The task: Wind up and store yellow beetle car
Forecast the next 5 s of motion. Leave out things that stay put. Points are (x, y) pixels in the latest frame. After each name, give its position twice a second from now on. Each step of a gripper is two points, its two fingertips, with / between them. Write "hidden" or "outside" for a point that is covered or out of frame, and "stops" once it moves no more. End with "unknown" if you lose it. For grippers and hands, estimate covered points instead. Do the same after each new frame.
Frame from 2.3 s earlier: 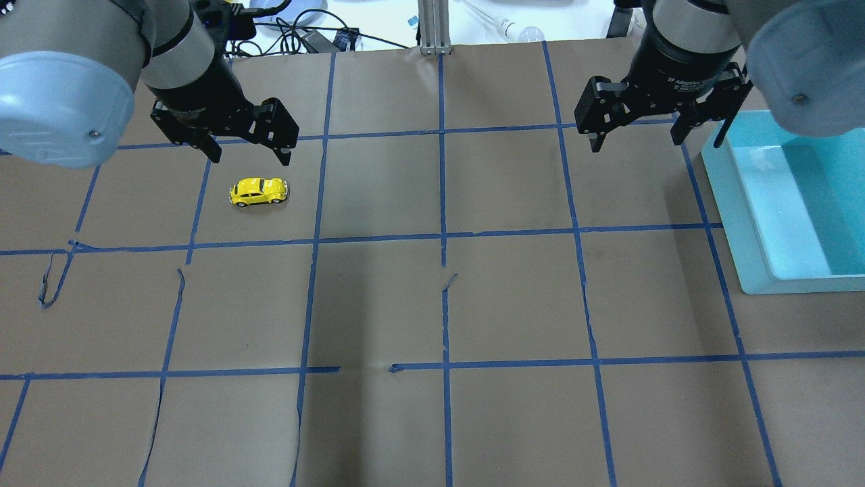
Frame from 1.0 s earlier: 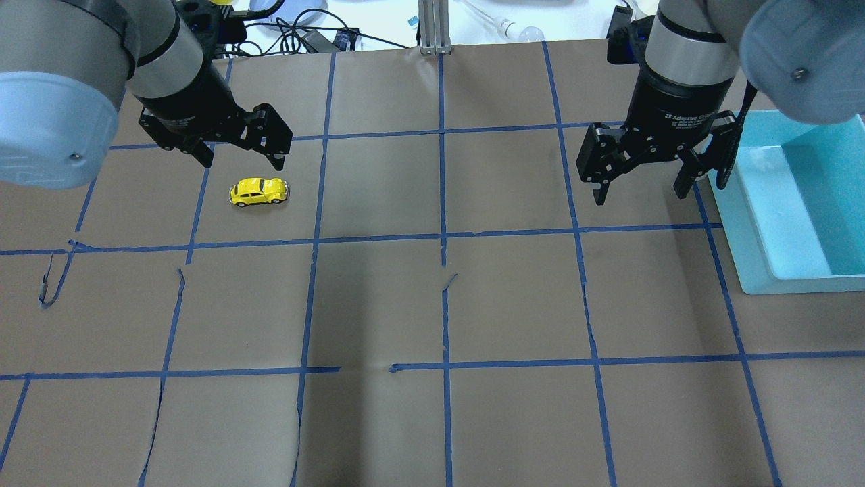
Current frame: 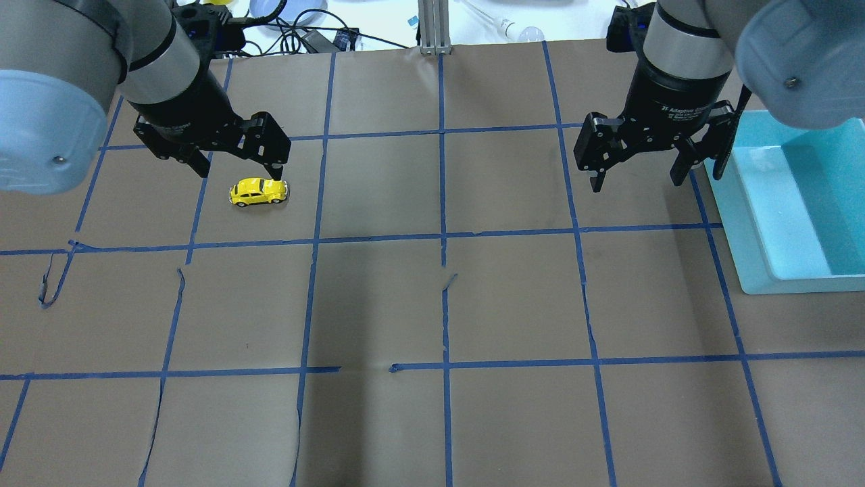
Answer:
robot's left gripper: (210, 172)/(277, 173) (209, 187)/(276, 189) (209, 191)/(276, 192) (206, 191)/(273, 190) (207, 184)/(273, 169) (196, 188)/(246, 146) (202, 191)/(226, 144) (237, 189)/(246, 145) (252, 202)/(259, 163) (250, 207)/(258, 170) (252, 205)/(258, 172)
robot's right gripper: (597, 185)/(671, 180) (592, 178)/(665, 173) (592, 179)/(665, 175) (592, 180)/(665, 175) (592, 181)/(665, 176) (593, 181)/(666, 177) (592, 182)/(665, 177) (591, 182)/(664, 177) (591, 179)/(664, 174) (590, 155)/(663, 150) (588, 135)/(661, 130)

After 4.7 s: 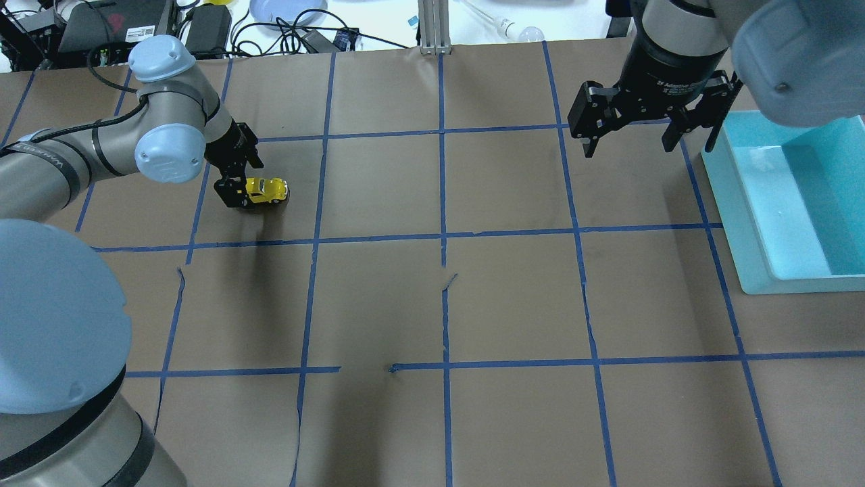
yellow beetle toy car: (258, 192) (257, 193) (263, 177) (306, 169) (327, 181) (327, 188) (305, 192) (274, 194) (243, 196) (258, 194) (373, 202)
robot's left gripper: (250, 205)/(258, 169) (255, 201)/(258, 180) (252, 185)/(254, 169) (306, 174)/(306, 158) (330, 186)/(332, 170) (323, 192)/(327, 176) (308, 193)/(311, 177) (277, 197)/(280, 182) (241, 202)/(246, 187) (228, 196)/(235, 173) (207, 186)/(222, 148)

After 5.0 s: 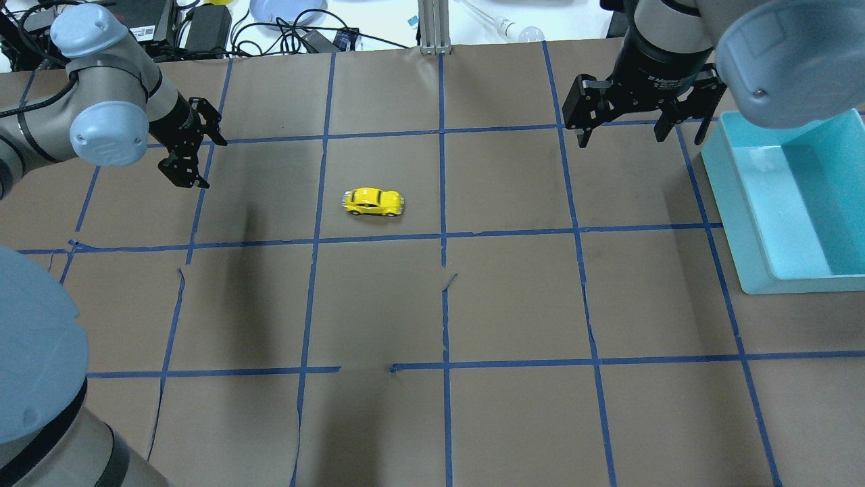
yellow beetle toy car: (373, 202) (589, 218) (680, 225) stops
robot's left gripper: (207, 186)/(222, 148) (159, 168)/(193, 132) (144, 156)/(192, 129) (196, 148)/(248, 128) (218, 139)/(275, 125) (214, 164)/(275, 156) (202, 173)/(265, 170) (202, 175)/(265, 172) (202, 176)/(264, 173) (197, 178)/(261, 174) (194, 180)/(259, 176)
robot's right gripper: (584, 141)/(656, 136) (584, 140)/(656, 135) (591, 148)/(662, 143) (586, 146)/(657, 141) (592, 140)/(660, 129) (579, 176)/(640, 158) (581, 230)/(634, 207) (614, 230)/(659, 201) (646, 228)/(679, 193) (681, 224)/(682, 180) (691, 227)/(674, 186)

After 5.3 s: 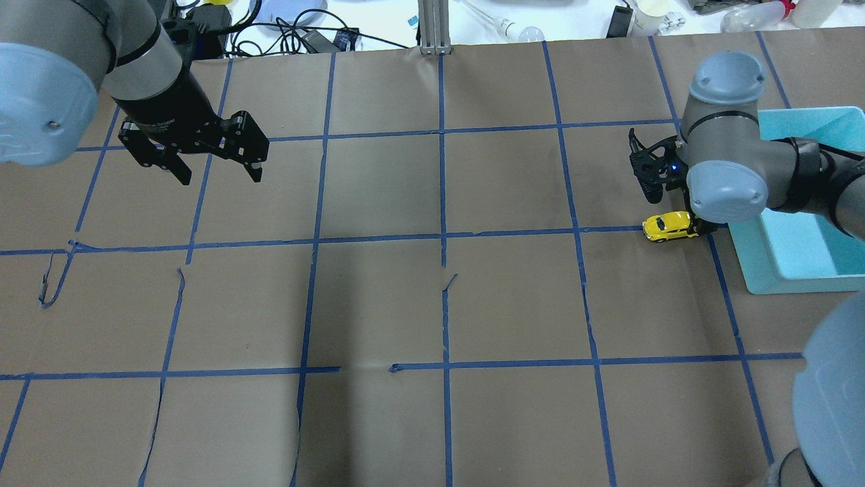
yellow beetle toy car: (674, 226) (674, 226) (674, 226) (679, 216) (691, 176) (764, 175) (838, 174) (814, 204) (799, 223) stops
robot's right gripper: (696, 231)/(676, 190) (691, 238)/(673, 200) (685, 238)/(674, 212) (684, 228)/(676, 208) (701, 186)/(691, 166) (786, 155)/(773, 134) (855, 184)/(843, 162) (830, 220)/(820, 198) (810, 233)/(801, 213) (814, 238)/(802, 209) (849, 225)/(832, 179)

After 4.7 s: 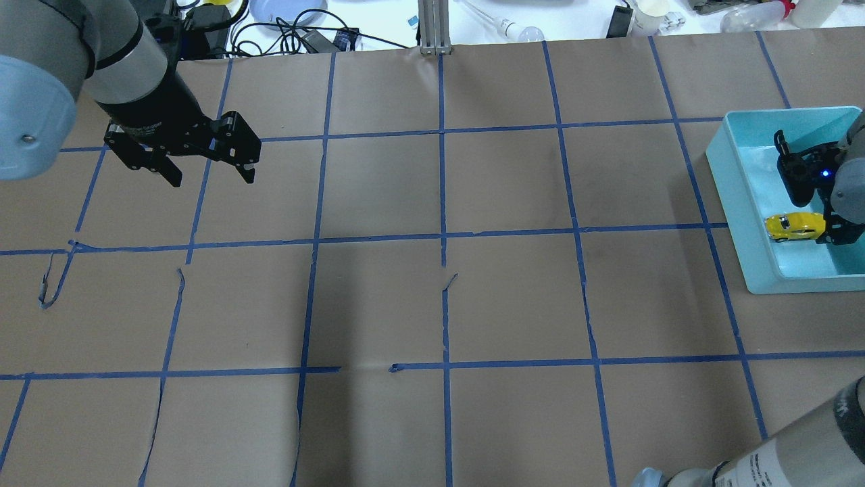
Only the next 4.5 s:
robot's left gripper: (182, 182)/(249, 177) (184, 184)/(250, 179) (188, 182)/(253, 177) (191, 191)/(256, 186) (191, 192)/(257, 187) (192, 192)/(257, 188) (186, 195)/(254, 191) (181, 199)/(250, 195) (184, 204)/(253, 200) (184, 206)/(254, 203)
robot's right gripper: (826, 239)/(808, 197) outside/(854, 155) outside (852, 99)/outside (810, 94)/(862, 55) (726, 76)/(795, 60) (626, 77)/(700, 78) (589, 80)/(664, 88) stops

